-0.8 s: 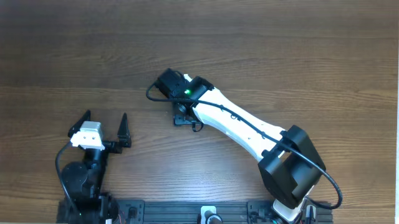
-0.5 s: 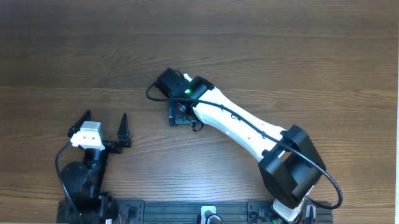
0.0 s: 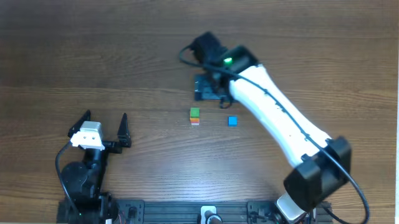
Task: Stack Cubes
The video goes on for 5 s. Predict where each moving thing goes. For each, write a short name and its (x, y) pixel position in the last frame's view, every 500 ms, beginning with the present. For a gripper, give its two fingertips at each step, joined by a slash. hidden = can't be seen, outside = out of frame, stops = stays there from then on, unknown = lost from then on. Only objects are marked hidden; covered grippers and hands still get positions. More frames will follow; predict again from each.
robot's right gripper: (205, 94)/(237, 95) (220, 110)/(249, 111) (220, 122)/(247, 123) (220, 121)/(244, 121) (224, 122)/(241, 122) (230, 122)/(234, 122) (229, 118)/(233, 118) (204, 107)/(209, 106) (195, 115)/(199, 115) (192, 115)/(196, 114) (193, 112)/(197, 112)

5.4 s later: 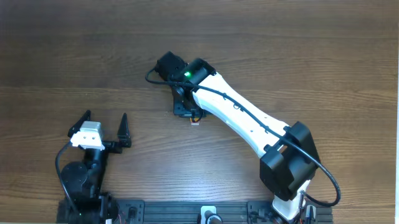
robot's right gripper: (192, 111)/(196, 111) (192, 111)/(197, 111) (178, 110)/(208, 109) (214, 79)/(243, 82) (274, 63)/(308, 67) (280, 98)/(315, 101) (274, 112)/(307, 113) (268, 117)/(300, 116) stops

